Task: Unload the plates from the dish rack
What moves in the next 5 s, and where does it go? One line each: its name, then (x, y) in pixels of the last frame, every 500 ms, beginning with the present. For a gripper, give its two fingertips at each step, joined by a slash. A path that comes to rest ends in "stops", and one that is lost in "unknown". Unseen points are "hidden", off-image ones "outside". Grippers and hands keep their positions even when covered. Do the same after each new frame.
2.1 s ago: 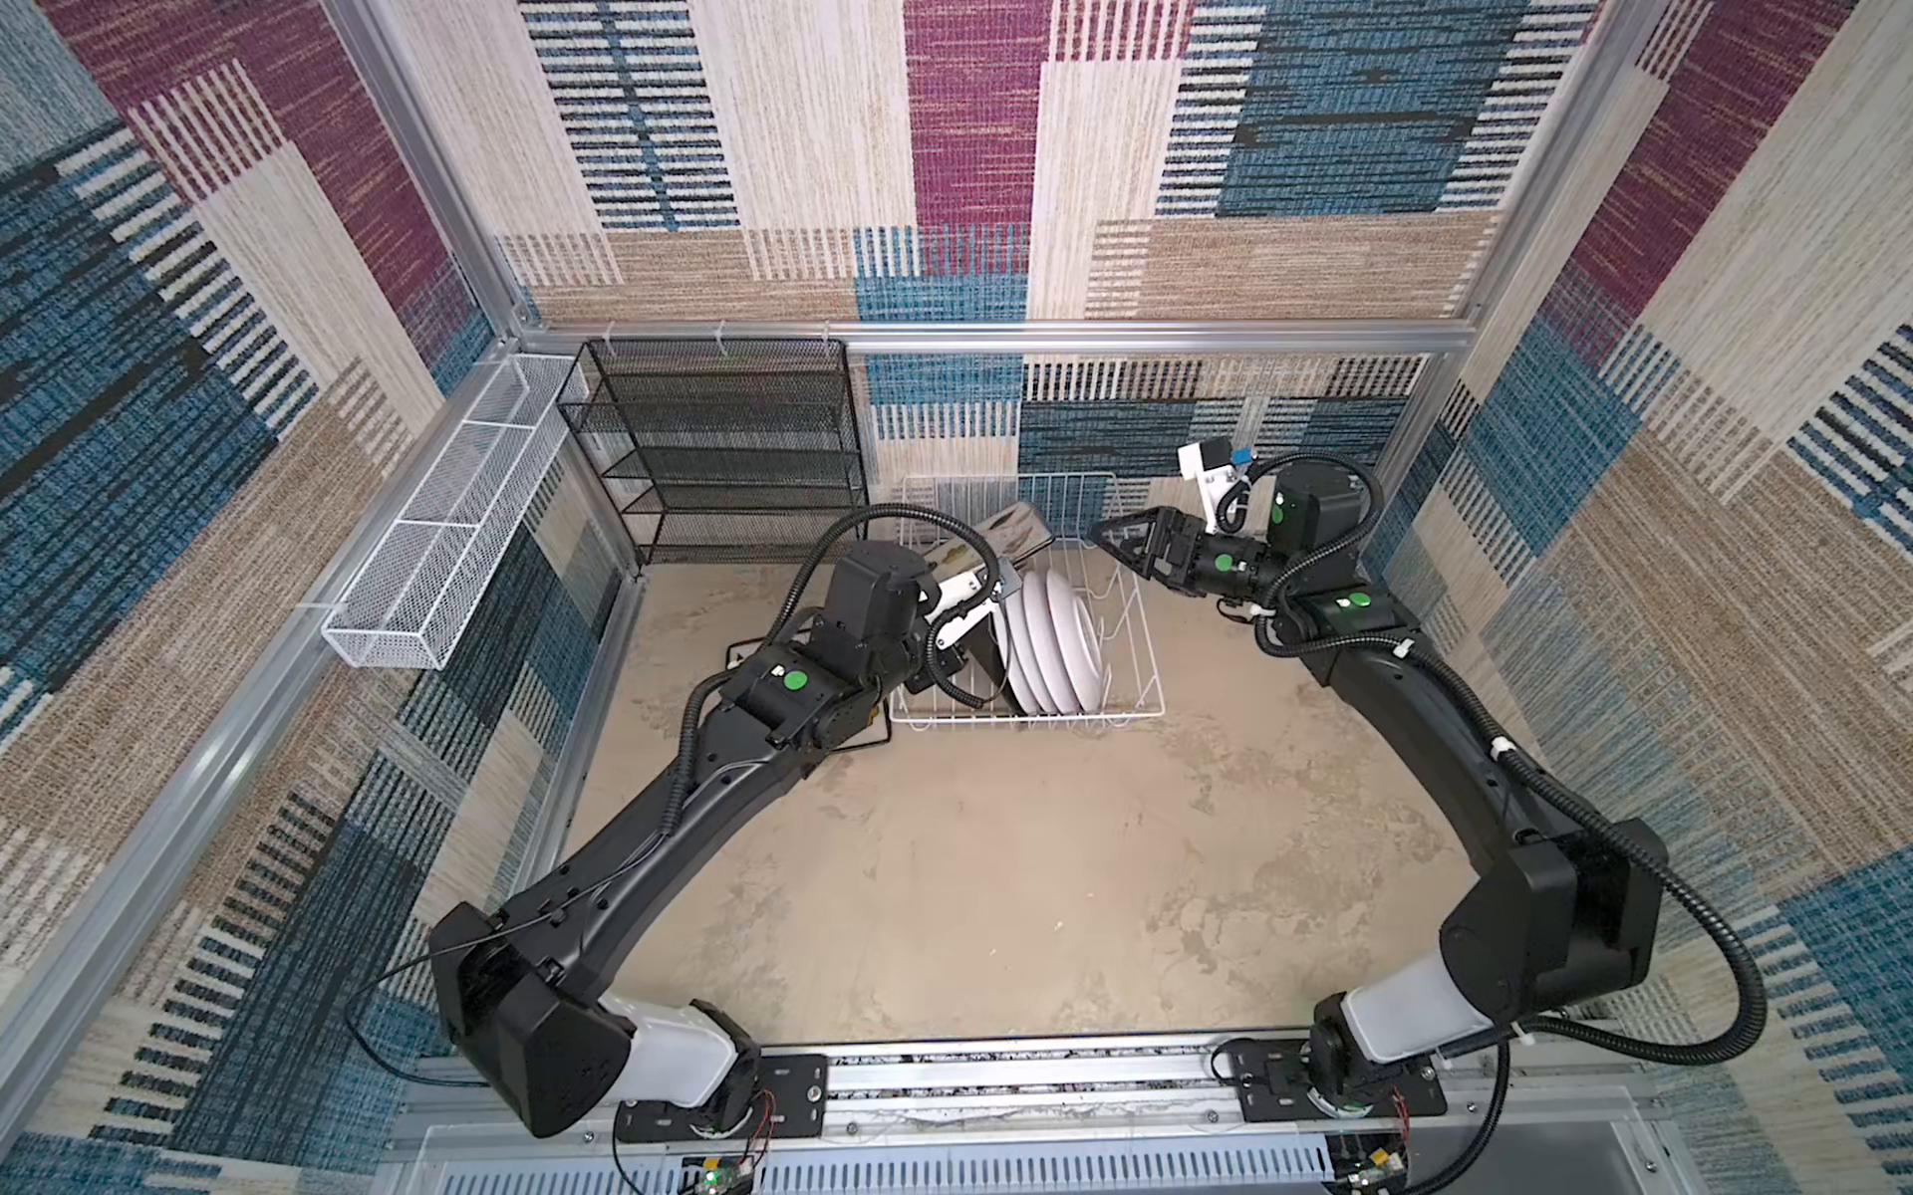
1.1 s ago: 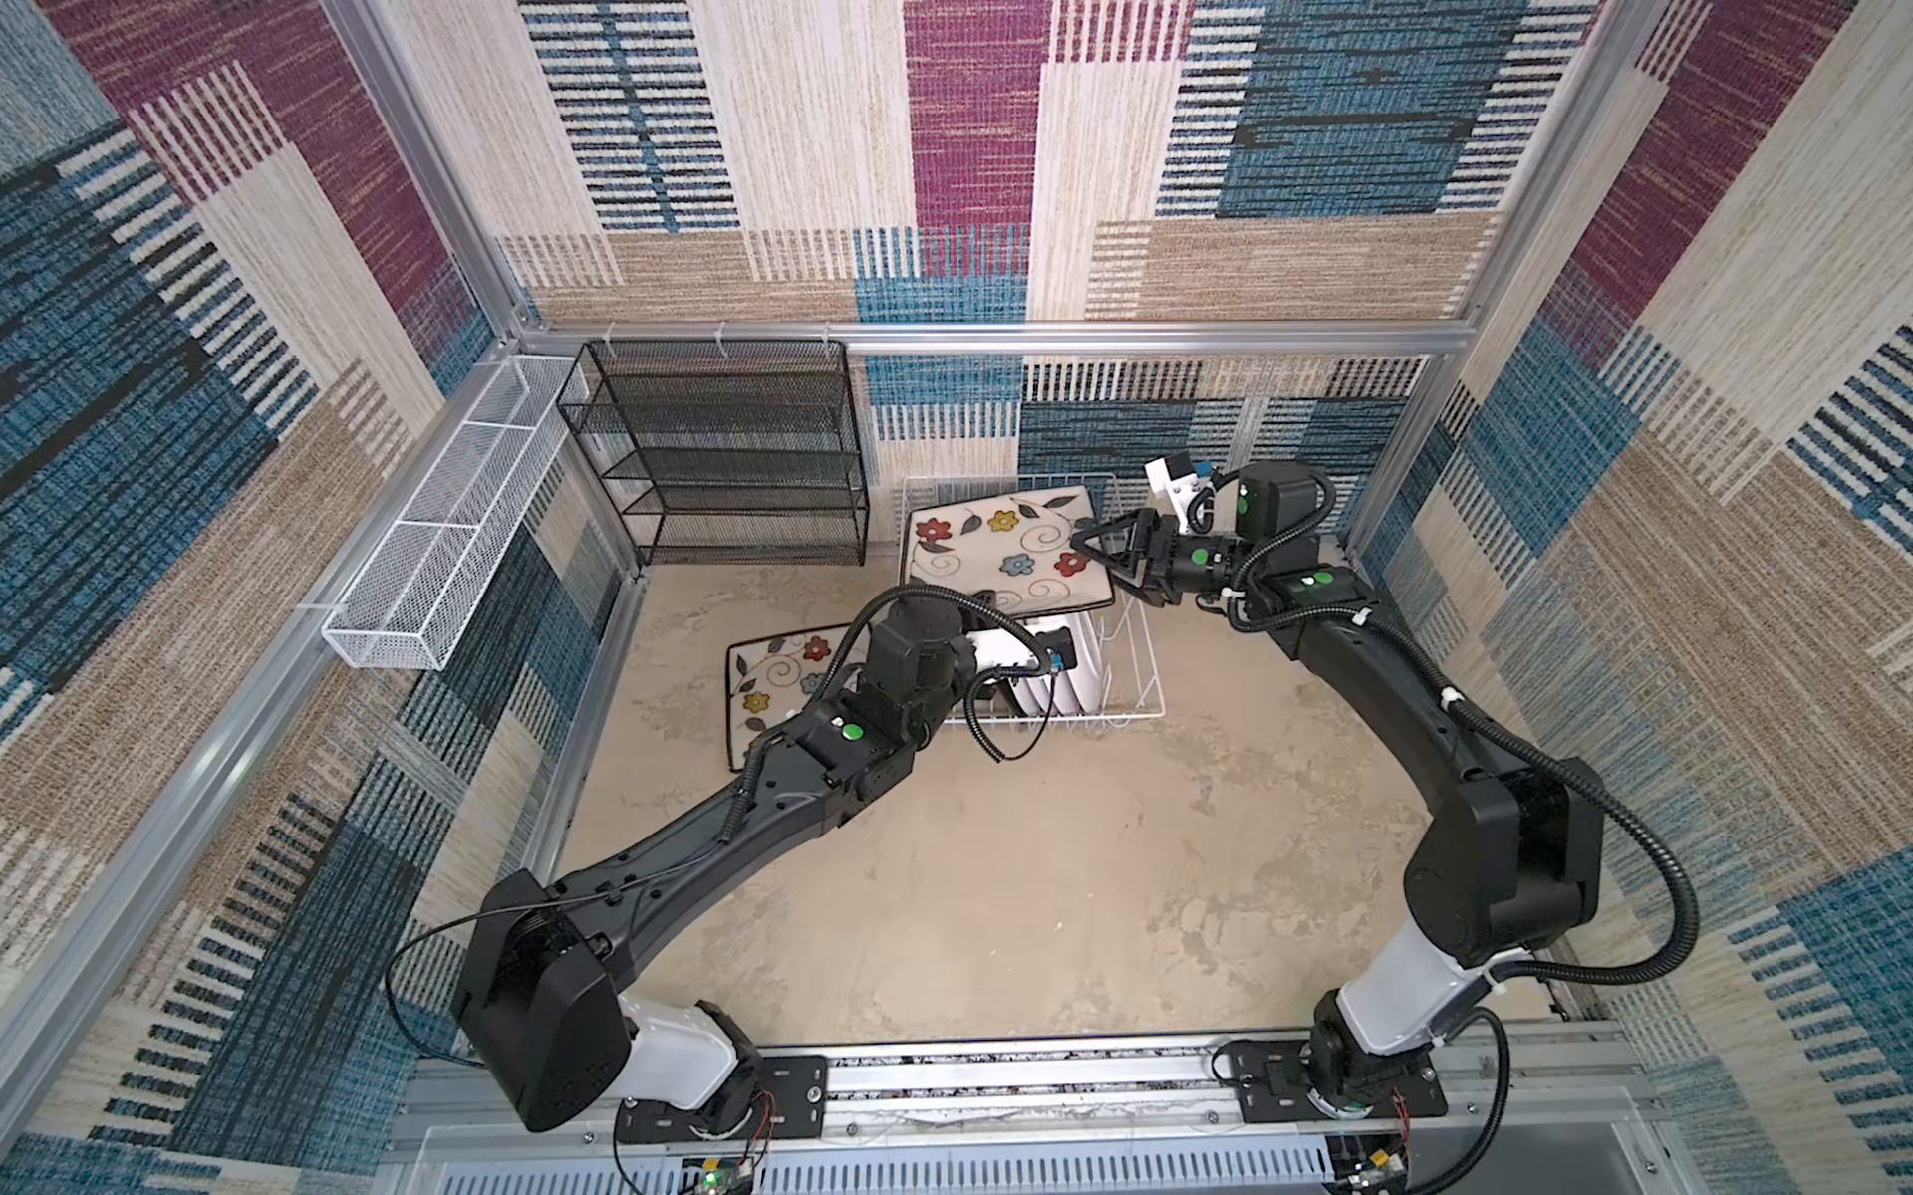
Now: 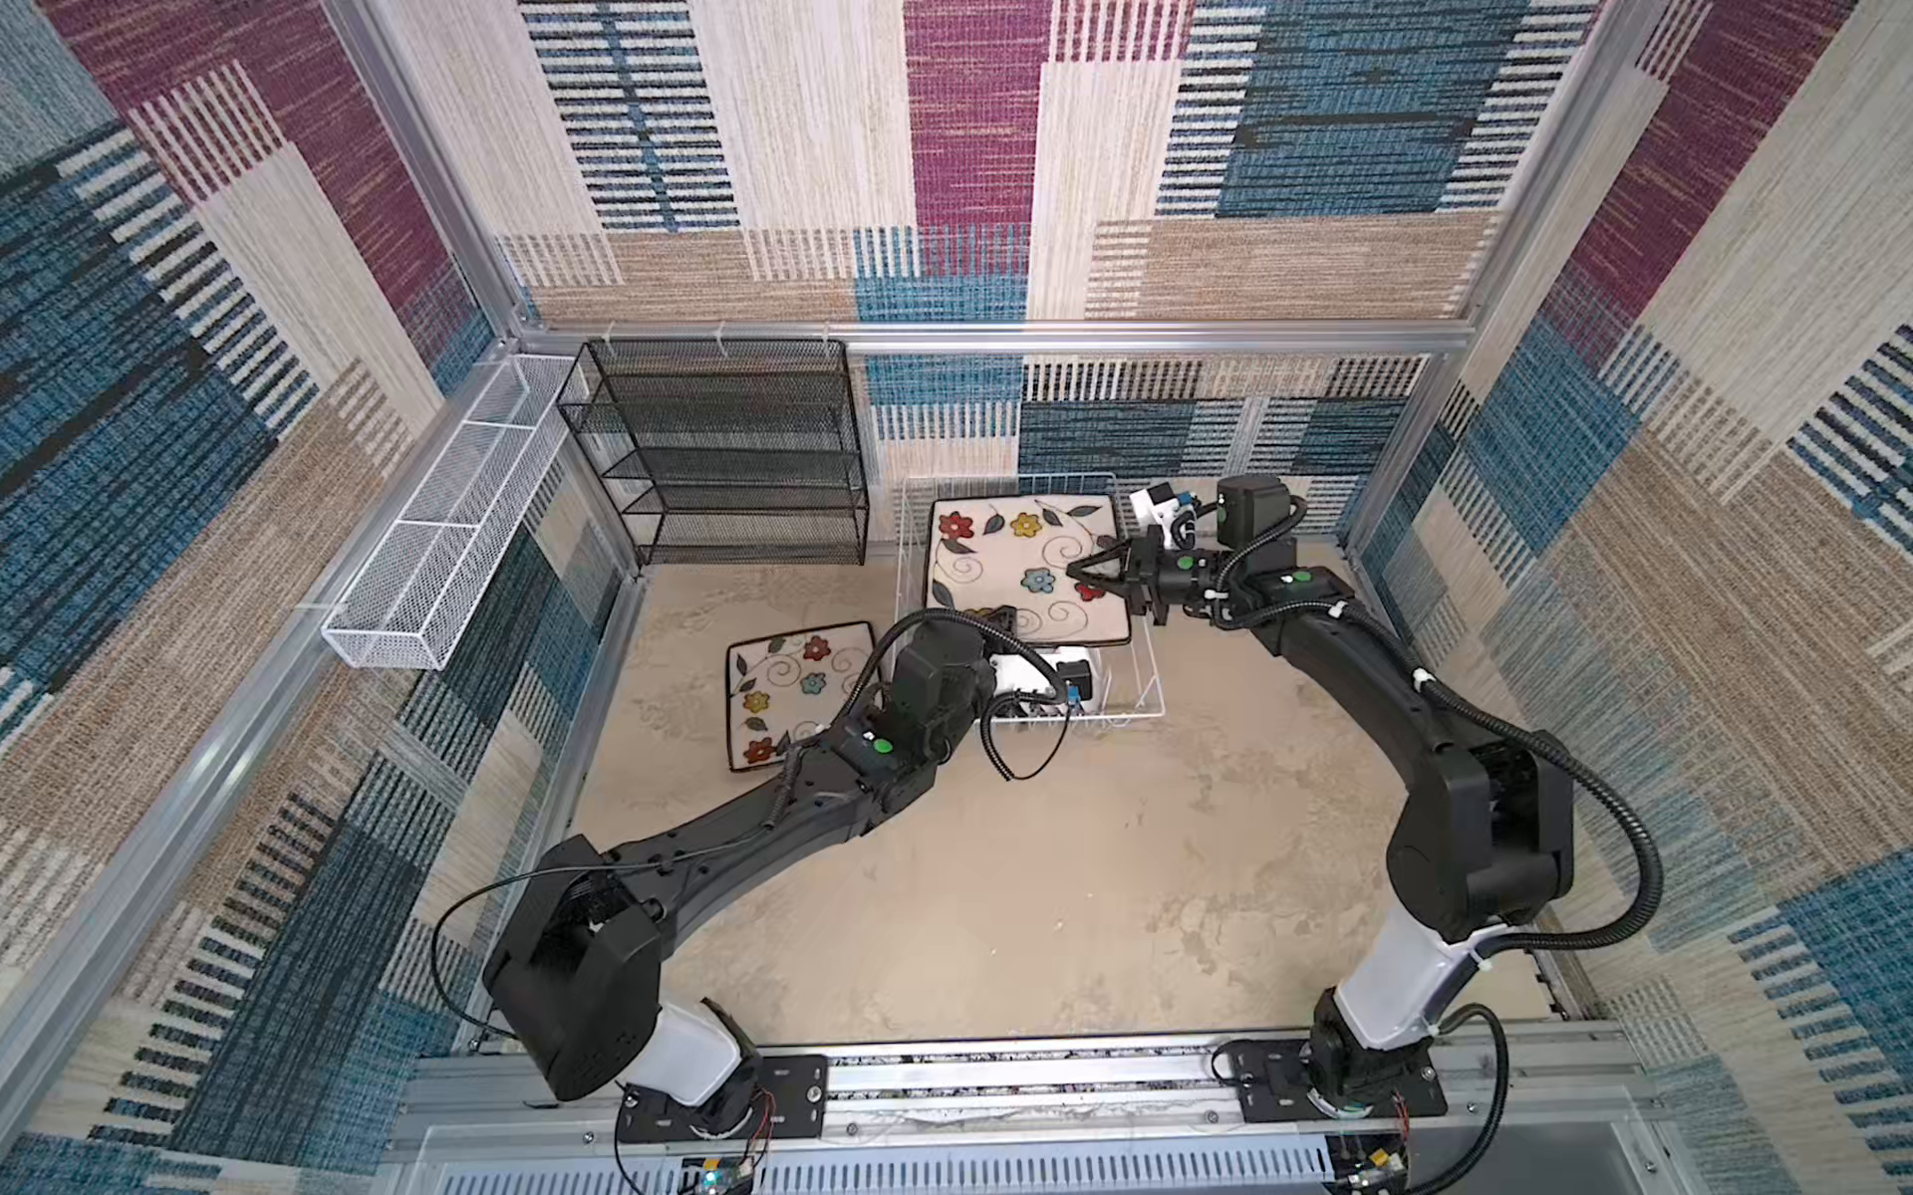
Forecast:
square floral plate: (1028, 571) (1037, 545) (1058, 487) (1073, 493) (1067, 503) (1061, 514) (1056, 526) stops
robot's left gripper: (1007, 606)/(1008, 617) (1001, 590)/(1008, 622) (983, 573)/(1008, 621) (904, 512)/(976, 565) (849, 502)/(914, 504) (895, 545)/(938, 519) (944, 556)/(979, 526) (985, 555)/(1010, 528) (998, 557)/(1015, 538) stops
robot's right gripper: (1068, 574)/(1071, 579) (1076, 556)/(1079, 563) (1108, 486)/(1111, 492) (1120, 492)/(1123, 498) (1117, 506)/(1121, 511) (1110, 510)/(1112, 515) (1101, 520)/(1103, 525) (1092, 527)/(1093, 532) stops

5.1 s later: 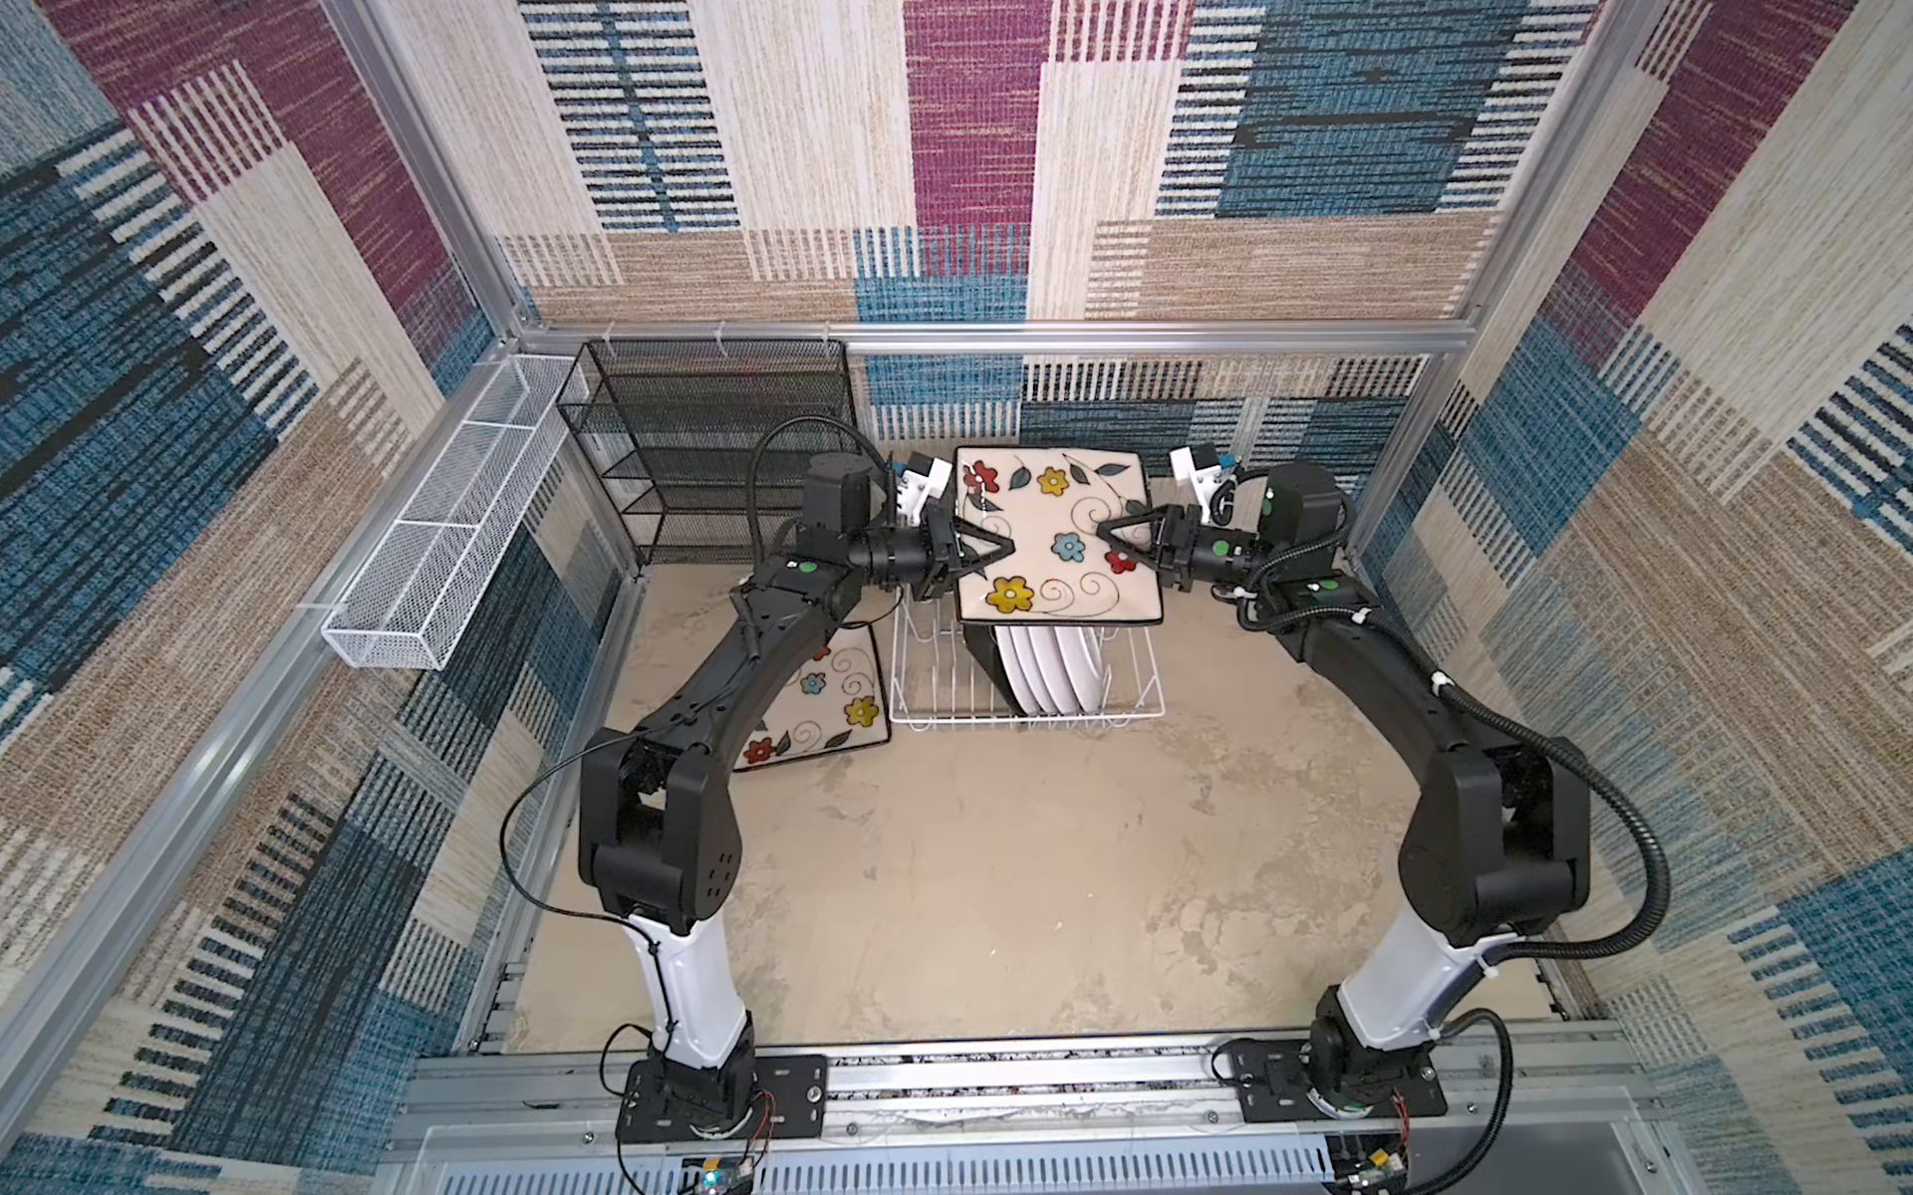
square floral plate: (1055, 535) (1055, 517) (1022, 514) (942, 545) (852, 567) (798, 602) (789, 648) (795, 666) stops
robot's left gripper: (1010, 551)/(1013, 546) (1008, 537)/(1012, 531) (978, 531)/(984, 526) (900, 554)/(910, 551) (803, 576)/(814, 574) (753, 608)/(766, 606) (756, 651)/(768, 648) (754, 673)/(765, 670) stops
robot's right gripper: (1098, 529)/(1103, 540) (1122, 497)/(1151, 505) (1141, 519)/(1195, 498) (1080, 582)/(1132, 524) (1043, 600)/(1089, 533) (1033, 604)/(1079, 538) (1024, 622)/(1065, 556) stops

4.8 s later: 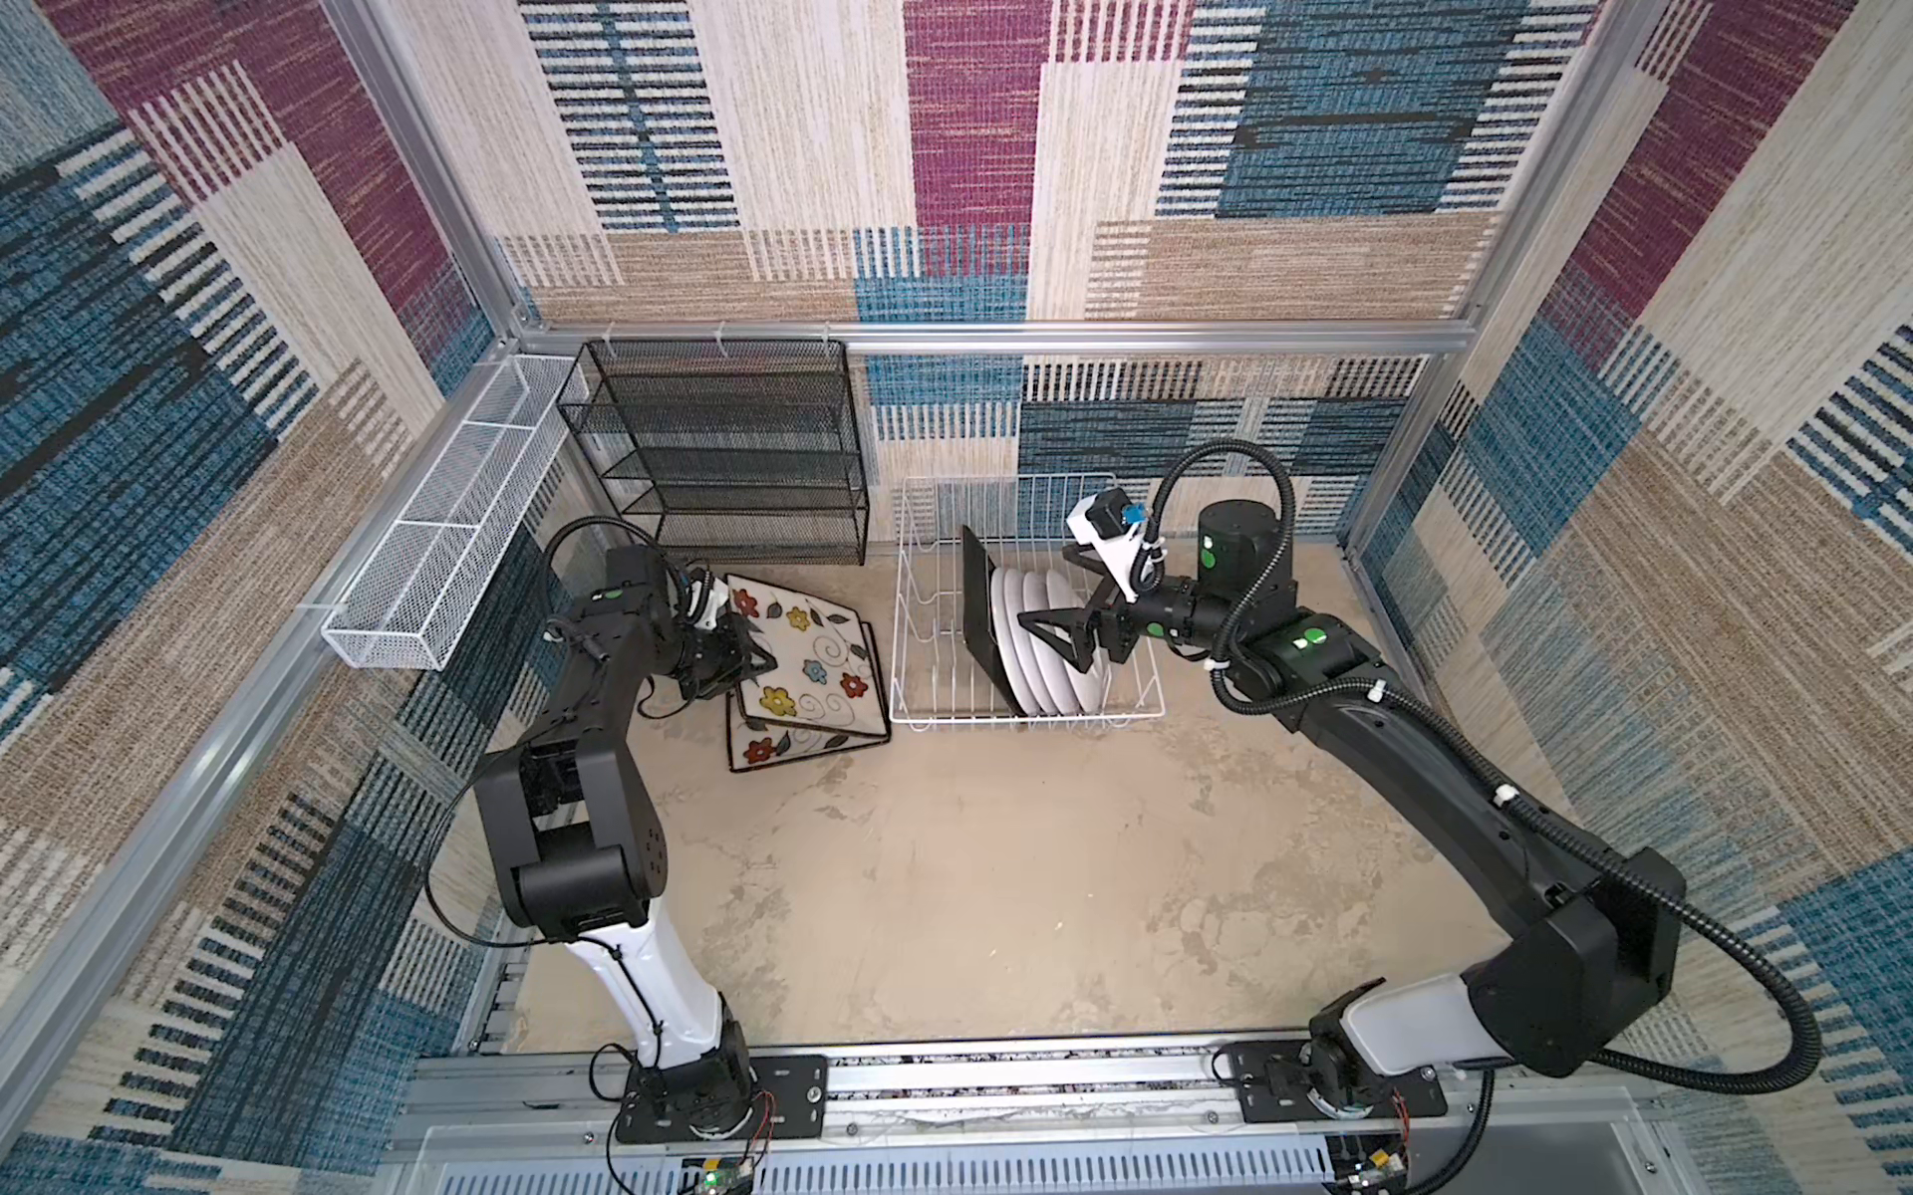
square floral plate: (804, 657) (807, 669) (807, 669) (804, 678) (807, 696) stops
robot's left gripper: (767, 668)/(774, 664) (771, 683)/(777, 678) (768, 684)/(774, 678) (758, 704)/(770, 694) (743, 730)/(763, 715) (721, 730)/(747, 713) (708, 691)/(742, 672) (760, 645)/(803, 626) (851, 618)/(902, 605) (937, 612)/(980, 603) (959, 615)/(982, 609)
robot's right gripper: (1020, 618)/(1062, 555) (1022, 625)/(1064, 563) (1021, 625)/(1063, 564) (1018, 626)/(1060, 566) (1017, 626)/(1059, 566) (1015, 628)/(1057, 568) (1023, 616)/(1073, 561) (1034, 610)/(1091, 561) (1055, 608)/(1119, 565) (1081, 608)/(1148, 572) (1092, 609)/(1160, 576)

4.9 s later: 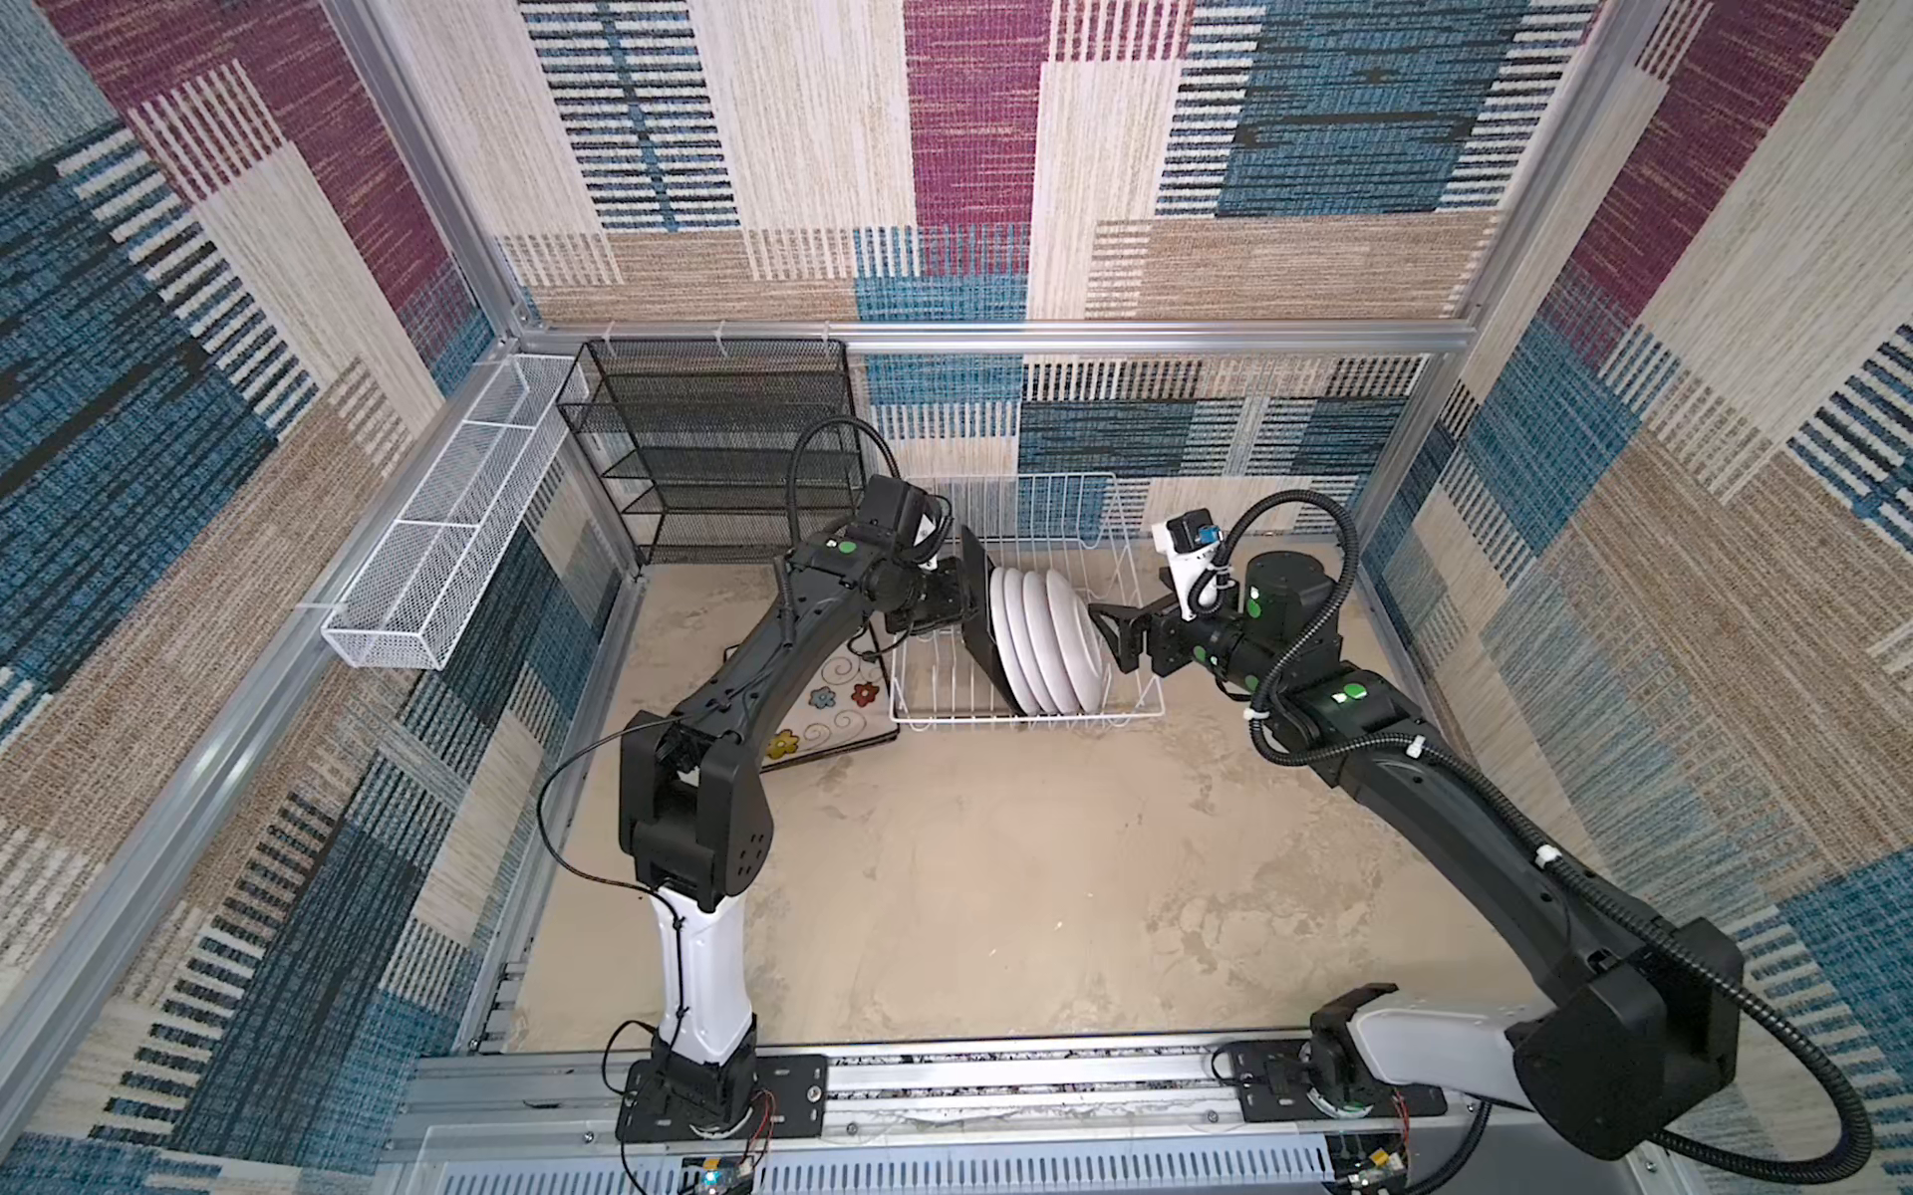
robot's left gripper: (957, 615)/(981, 608) (980, 614)/(990, 610) (1007, 611)/(1012, 609) (1020, 614)/(1024, 612) (1021, 615)/(1025, 613) (1018, 619)/(1022, 616) (1014, 624)/(1029, 617) (1022, 620)/(1025, 618) (1022, 618)/(1026, 615) (1016, 614)/(1021, 611) (1004, 597)/(1009, 594)

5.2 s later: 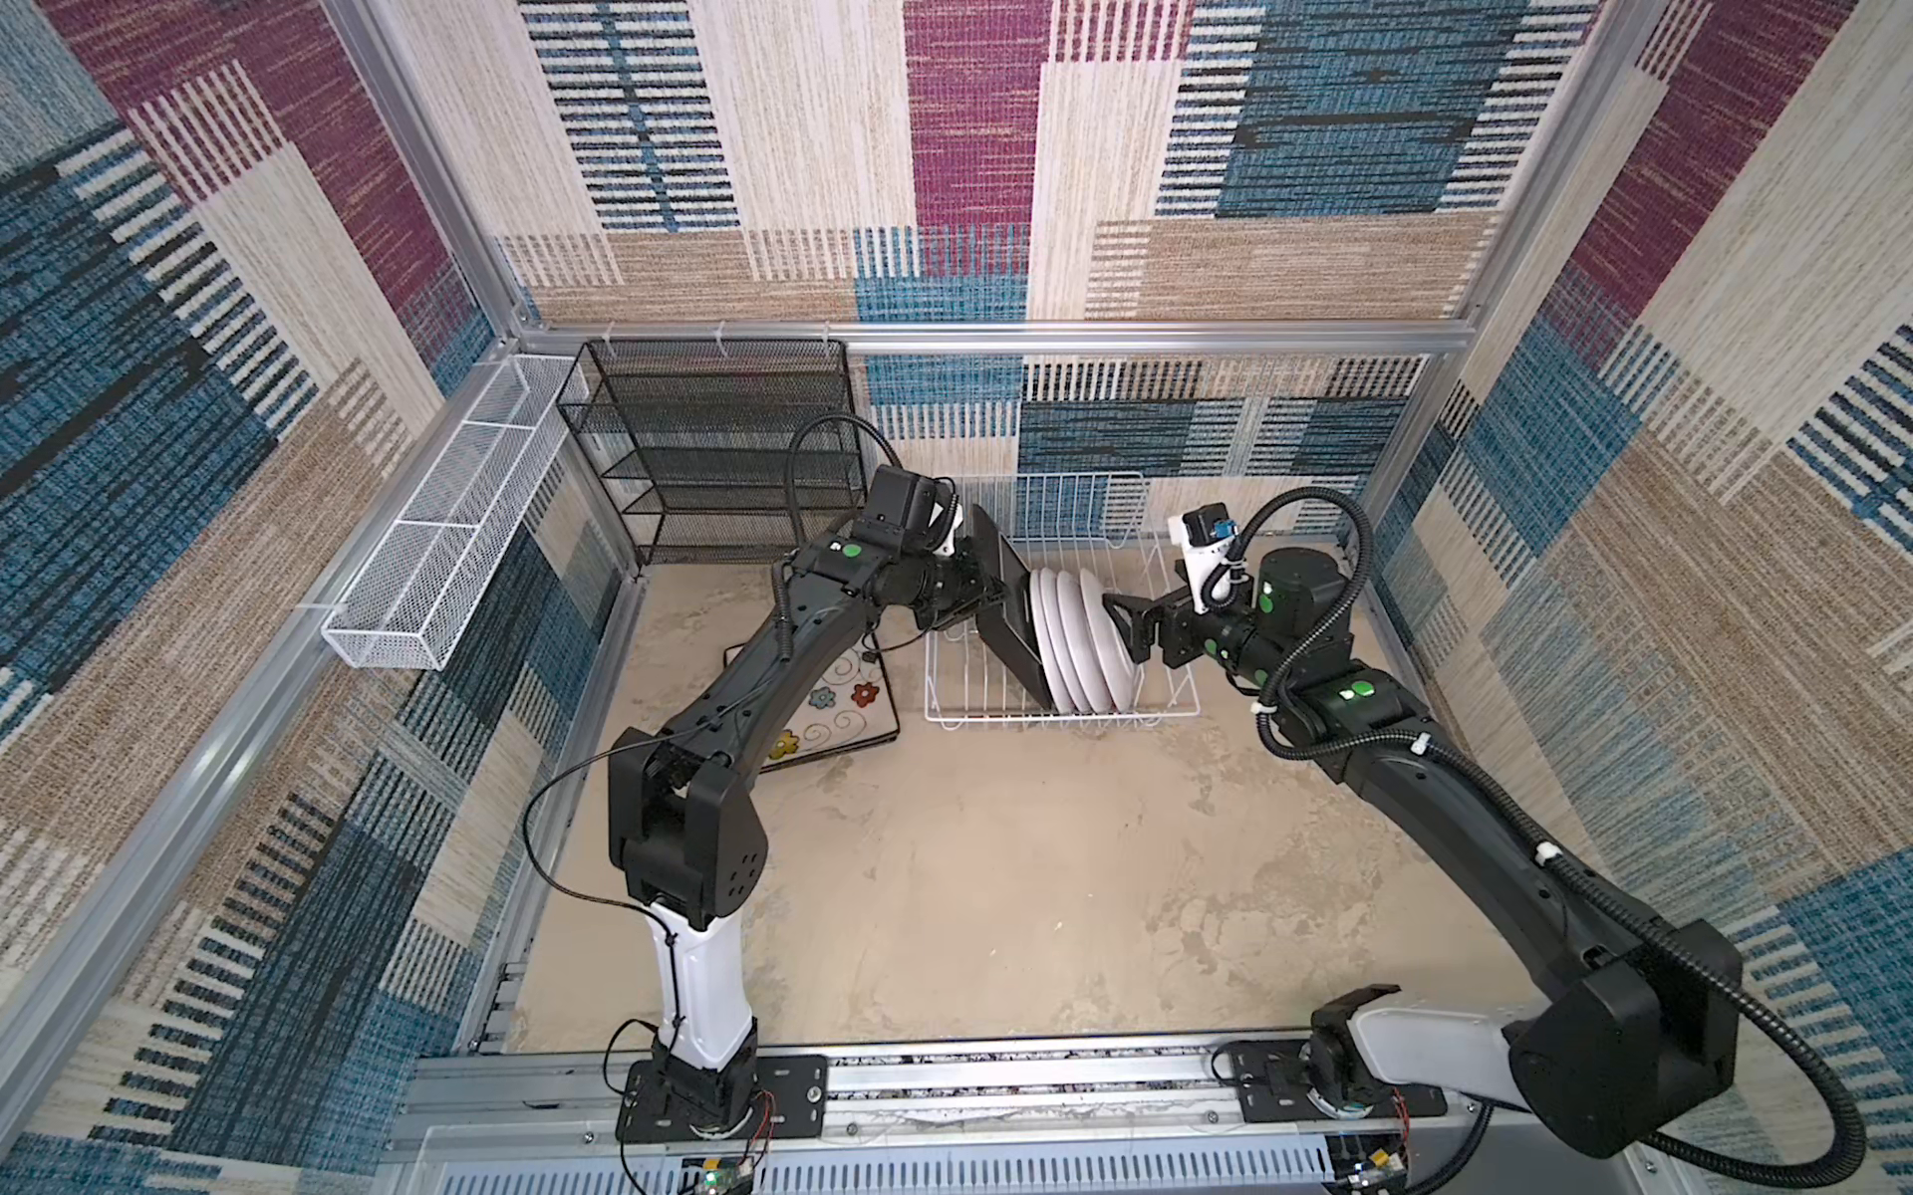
square black plate: (1010, 606) (992, 596) (980, 584) (965, 573) (948, 551) (965, 552) (990, 561) (1015, 574) (1025, 580) (1025, 577) (1032, 560)
robot's left gripper: (1001, 594)/(1006, 591) (984, 587)/(989, 584) (974, 573)/(979, 571) (960, 566)/(965, 564) (947, 553)/(953, 552) (941, 573)/(948, 577) (982, 605)/(987, 612) (1013, 614)/(1015, 621) (1018, 631)/(1018, 638) (1013, 629)/(1014, 635) (995, 597)/(1011, 647)
robot's right gripper: (1106, 598)/(1176, 567) (1101, 593)/(1168, 563) (1093, 585)/(1157, 558) (1083, 578)/(1141, 555) (1083, 549)/(1136, 541) (1089, 525)/(1125, 541) (1077, 495)/(1105, 517) (1064, 540)/(1086, 562) (1067, 571)/(1076, 582) (1073, 576)/(1074, 578) (1084, 548)/(1086, 552)

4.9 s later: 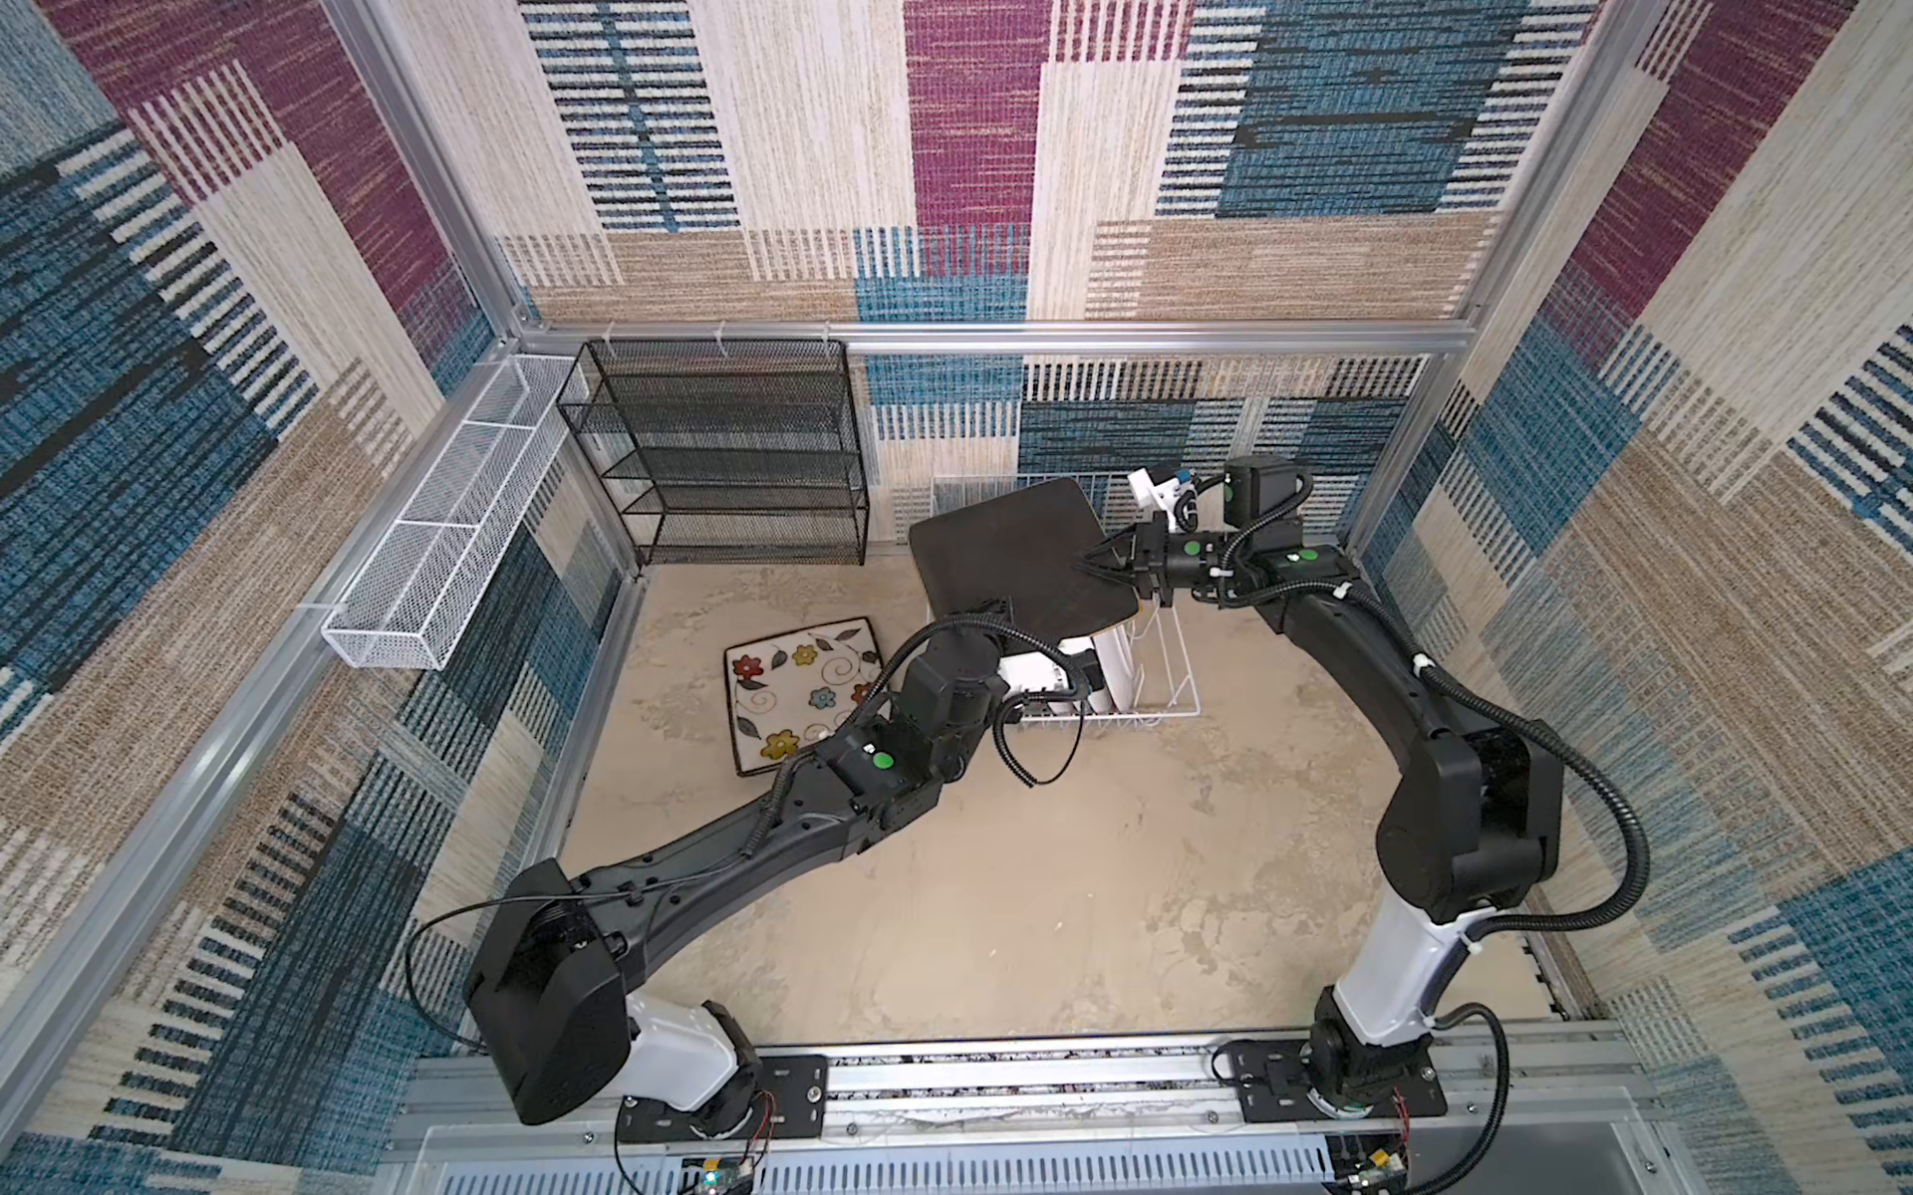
square black plate: (1022, 568) (1070, 532) (1070, 529) (1067, 535) (1066, 549) stops
robot's left gripper: (1001, 596)/(1014, 643) (935, 565)/(991, 627) (840, 546)/(916, 543) (924, 574)/(971, 542) (989, 569)/(1009, 544) (1009, 570)/(1012, 565) (1016, 577)/(1022, 568) (1020, 574)/(1024, 567) (1021, 568)/(1023, 564) (1014, 560)/(1017, 556) (1000, 556)/(1003, 552)
robot's right gripper: (1076, 557)/(1078, 562) (1120, 524)/(1123, 528) (1124, 523)/(1126, 528) (1121, 528)/(1123, 533) (1117, 538)/(1119, 542) (1114, 547)/(1116, 551) (1113, 544)/(1115, 549) (1112, 546)/(1114, 551) (1109, 547)/(1110, 551) (1103, 537)/(1109, 548) (1115, 508)/(1142, 529)

